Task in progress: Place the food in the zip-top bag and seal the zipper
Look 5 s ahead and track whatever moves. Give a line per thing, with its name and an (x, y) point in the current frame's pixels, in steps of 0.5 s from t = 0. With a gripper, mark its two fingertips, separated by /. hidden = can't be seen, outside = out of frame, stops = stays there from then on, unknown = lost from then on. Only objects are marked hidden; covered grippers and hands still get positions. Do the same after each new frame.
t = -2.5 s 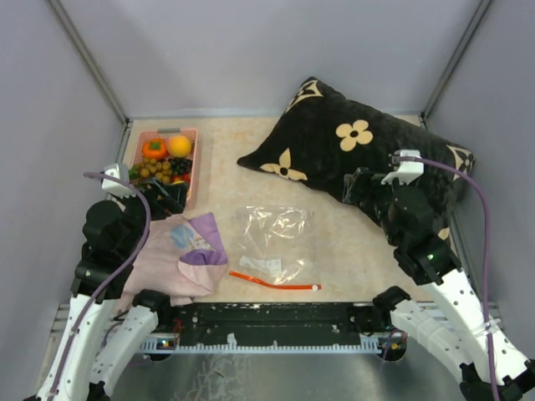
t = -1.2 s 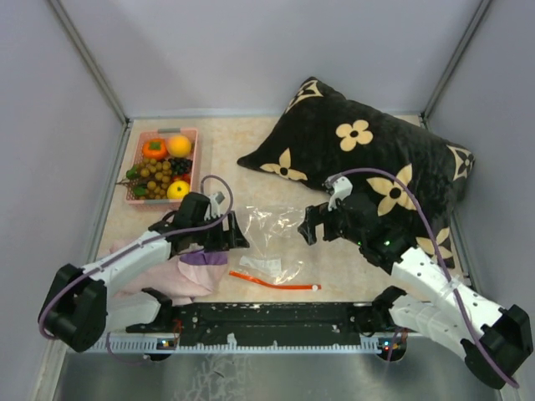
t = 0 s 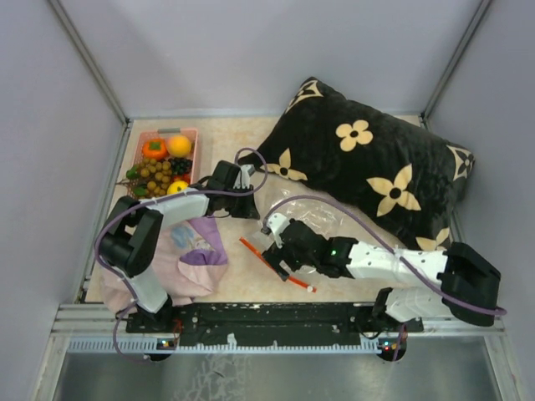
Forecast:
clear zip-top bag with orange zipper: (297, 238) (298, 237) (298, 232) (298, 225) (297, 221) (290, 213) (278, 205) (267, 215) (263, 213) (263, 208) (263, 204)
robot's left gripper: (258, 217)/(259, 217) (259, 217)/(260, 217) (258, 217)/(261, 217) (259, 217)/(262, 217) (257, 217)/(262, 217) (234, 195)/(248, 194) (231, 214)/(243, 211) (232, 222)/(245, 217) (223, 230)/(231, 227) (220, 229)/(227, 226) (237, 224)/(240, 223)
robot's right gripper: (273, 266)/(290, 244) (272, 269)/(282, 254) (274, 259)/(279, 252) (281, 250)/(285, 246) (287, 243)/(287, 243) (281, 229)/(282, 229) (265, 222)/(266, 222) (247, 224)/(247, 224) (248, 222)/(249, 222) (248, 214)/(249, 214) (246, 209)/(246, 209)

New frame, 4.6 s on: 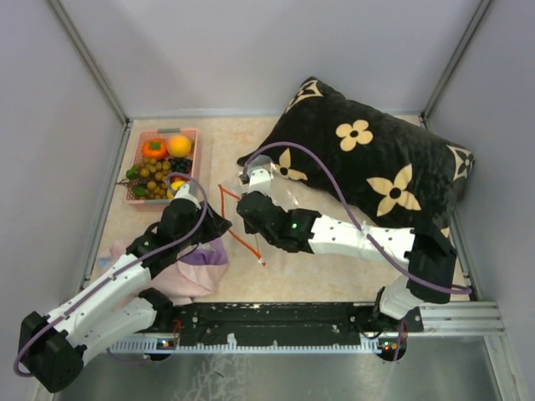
clear zip-top bag with orange zipper: (263, 207) (263, 203) (263, 199) (262, 194) (256, 177) (259, 184) (262, 196) (263, 195) (263, 192) (270, 194) (271, 194)
robot's left gripper: (224, 226)/(230, 223) (241, 223)/(241, 223) (246, 209)/(246, 209) (243, 206)/(243, 206) (228, 200)/(228, 200) (243, 206)/(243, 206) (250, 207)/(250, 207) (237, 212)/(237, 212) (236, 212)/(236, 212) (242, 210)/(242, 210) (243, 209)/(243, 209)
robot's right gripper: (247, 213)/(247, 213) (248, 207)/(249, 207) (251, 211)/(264, 207) (264, 201)/(265, 201) (284, 176)/(284, 176) (275, 186)/(288, 181) (254, 194)/(273, 187) (283, 179)/(289, 177) (282, 184)/(295, 179) (263, 192)/(284, 184) (253, 196)/(280, 187)

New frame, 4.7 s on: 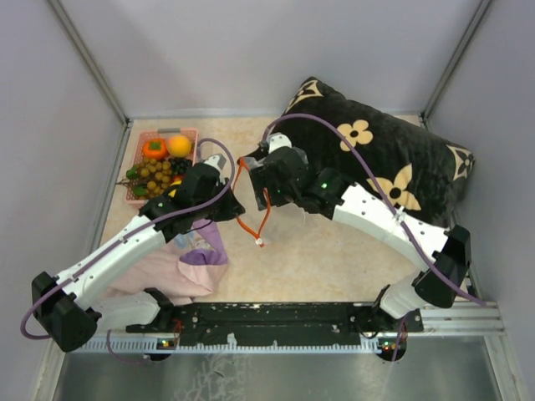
robot's left gripper: (243, 209)/(243, 209) (239, 211)/(239, 211) (235, 211)/(235, 211) (240, 209)/(240, 209) (240, 209)/(240, 209) (238, 207)/(238, 207) (239, 205)/(239, 205) (240, 209)/(240, 209) (243, 195)/(254, 191) (248, 198)/(262, 194) (230, 200)/(235, 199)
robot's right gripper: (257, 197)/(281, 188) (256, 193)/(283, 184) (274, 194)/(301, 188) (250, 196)/(276, 189) (251, 198)/(276, 191) (274, 197)/(285, 194) (294, 187)/(294, 187) (298, 181)/(299, 181) (296, 181)/(296, 181) (292, 183)/(292, 183) (299, 179)/(299, 179)

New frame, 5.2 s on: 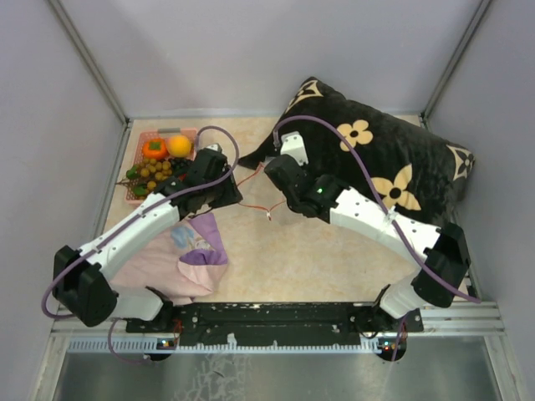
clear zip-top bag with orange zipper: (275, 189) (287, 192) (287, 192) (287, 192) (287, 192) (287, 192) (287, 192) (286, 192) (285, 191) (283, 191) (279, 191)
yellow lemon-like fruit: hidden hidden (178, 190) (178, 190) (178, 190) (180, 191) (181, 191) (181, 186) (205, 183) (229, 180) (240, 183)
robot's left gripper: (229, 199)/(240, 196) (220, 191)/(244, 183) (175, 190)/(197, 175) (159, 194)/(183, 185) (167, 193)/(189, 186) (170, 196)/(192, 188) (172, 196)/(193, 189) (165, 184)/(187, 176) (179, 181)/(199, 173) (219, 177)/(236, 174) (243, 173)/(258, 174)
robot's right gripper: (298, 180)/(298, 179) (295, 181)/(295, 181) (293, 181)/(293, 181) (292, 180)/(292, 180) (292, 182)/(292, 182) (292, 184)/(292, 183) (292, 185)/(292, 184) (292, 185)/(292, 184) (288, 184)/(289, 184) (283, 180)/(283, 180) (277, 180)/(277, 179)

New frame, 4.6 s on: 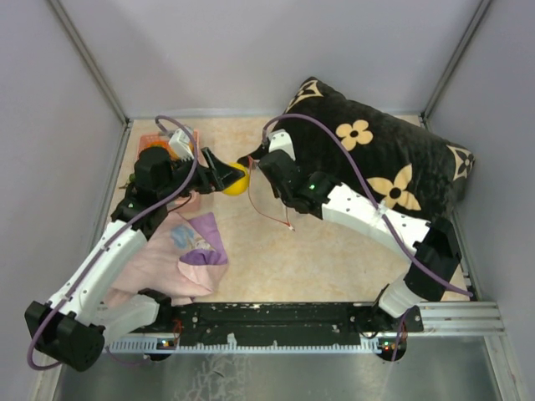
clear zip-top bag with orange zipper: (283, 190) (278, 192) (274, 193) (272, 194) (277, 191) (280, 192) (282, 191) (284, 191) (287, 190) stops
yellow lemon-like fruit: (235, 179) (242, 184) (248, 190) (268, 208) (288, 200) (290, 200) stops
robot's left gripper: (227, 175)/(243, 172) (246, 176)/(261, 177) (241, 185)/(260, 185) (239, 184)/(261, 184) (225, 173)/(249, 170) (175, 169)/(201, 159) (172, 178)/(193, 171) (174, 186)/(187, 179) (177, 188)/(188, 181) stops
robot's right gripper: (281, 179)/(282, 179) (275, 181)/(276, 181) (269, 181)/(270, 181) (267, 182)/(268, 182) (272, 180)/(272, 180) (275, 182)/(275, 182) (275, 183)/(275, 183) (277, 183)/(277, 183) (280, 182)/(281, 182) stops

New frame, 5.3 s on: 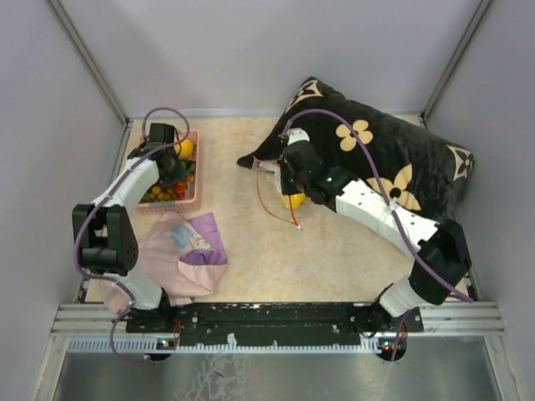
clear zip-top bag with orange zipper: (288, 190) (288, 190) (284, 187) (280, 185) (279, 185) (277, 186) (275, 187) (273, 189) stops
red berry cluster with green leaves: (182, 179) (179, 174) (197, 171) (216, 169) (247, 176) (249, 181) (249, 183) (251, 184) (254, 190) (273, 205) (273, 206)
robot's left gripper: (177, 182)/(183, 179) (173, 176)/(179, 173) (185, 173)/(191, 171) (209, 171)/(214, 170) (242, 180)/(245, 179) (248, 184)/(252, 182) (240, 192)/(244, 190) (248, 183)/(254, 181) (246, 192)/(252, 191) (235, 185)/(253, 182) (230, 205)/(244, 202)
robot's right gripper: (283, 182)/(283, 182) (283, 182)/(283, 182) (279, 177)/(279, 177) (274, 176)/(274, 176) (271, 178)/(272, 178) (269, 178)/(269, 178) (266, 176)/(266, 176) (261, 180)/(261, 180) stops

